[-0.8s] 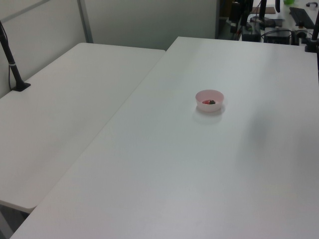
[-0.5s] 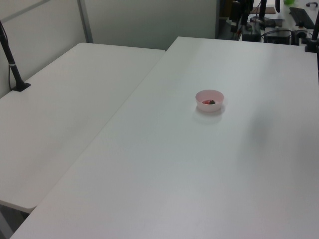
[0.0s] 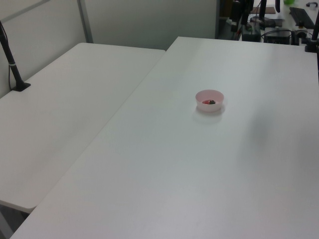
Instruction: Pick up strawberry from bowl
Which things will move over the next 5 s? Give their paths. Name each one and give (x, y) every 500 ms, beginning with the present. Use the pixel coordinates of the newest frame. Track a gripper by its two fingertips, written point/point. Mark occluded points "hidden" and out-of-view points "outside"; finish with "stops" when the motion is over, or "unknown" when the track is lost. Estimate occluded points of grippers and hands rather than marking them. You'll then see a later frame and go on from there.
red strawberry: (210, 104) (210, 104) (210, 104) (210, 104) (210, 104) (210, 104) (210, 104) (212, 93) (228, 74) (234, 75) (236, 80)
gripper: (244, 25)/(234, 32) (240, 26)/(235, 35) (229, 46)/(225, 56) (220, 76)/(211, 84) (219, 92)/(208, 96) (216, 99)/(205, 103) (212, 106)/(205, 108) (213, 96)/(206, 99) (232, 73)/(227, 76) (239, 73)/(237, 77) (237, 80)/(235, 84)

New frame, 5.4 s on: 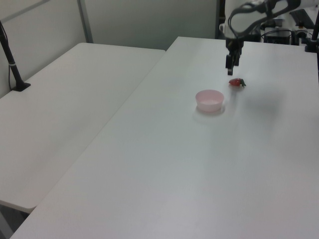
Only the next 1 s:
gripper: (236, 67)/(231, 75) (250, 30)/(240, 38) (261, 23)/(249, 31)

